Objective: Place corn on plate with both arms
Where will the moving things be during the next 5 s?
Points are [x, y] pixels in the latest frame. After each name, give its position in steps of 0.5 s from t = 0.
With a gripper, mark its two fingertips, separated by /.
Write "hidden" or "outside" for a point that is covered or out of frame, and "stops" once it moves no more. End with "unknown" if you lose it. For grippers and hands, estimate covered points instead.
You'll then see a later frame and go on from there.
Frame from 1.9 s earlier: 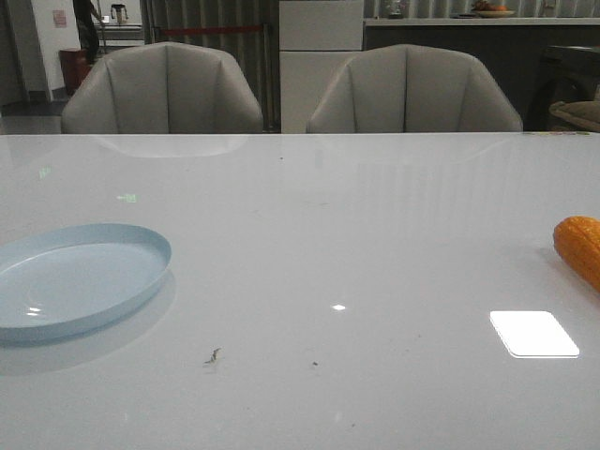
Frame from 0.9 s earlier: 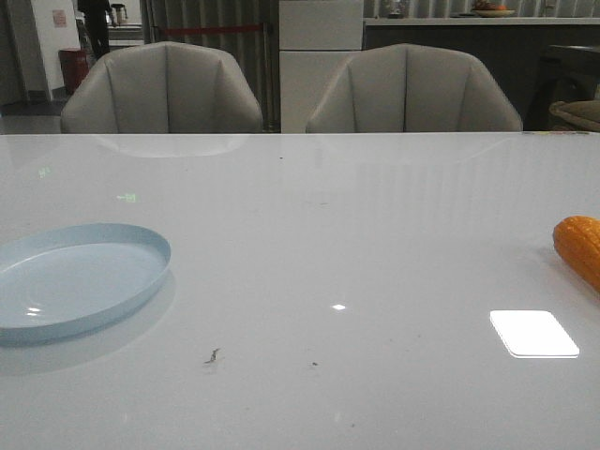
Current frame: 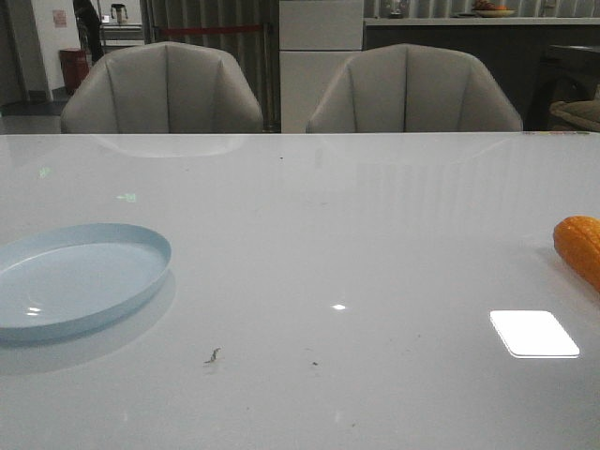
light blue plate: [65, 280] [65, 280] [65, 280] [65, 280] [67, 278] [72, 272] [79, 265] [152, 264] [225, 262] [282, 262] [284, 265]
robot's left gripper: outside outside outside outside outside outside outside [77, 178]/[89, 173] [183, 210]/[194, 206] [192, 260]/[219, 249] [186, 132]/[209, 131]

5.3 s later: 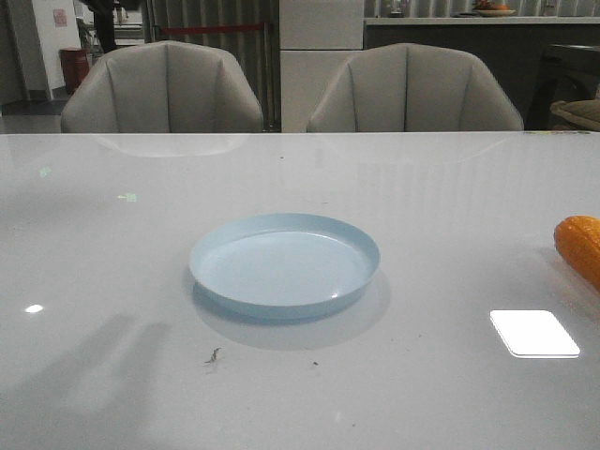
orange corn cob: [598, 257] [598, 257] [575, 223] [550, 189] [496, 170] [330, 216] [301, 248] [300, 253] stops
robot's left gripper: [112, 0]/outside outside outside outside outside outside outside outside outside outside outside
robot's right gripper: outside outside [569, 257]/outside [568, 274]/outside [454, 153]/[497, 148] [272, 212]/[314, 200] [253, 237]/[301, 221] outside outside outside outside

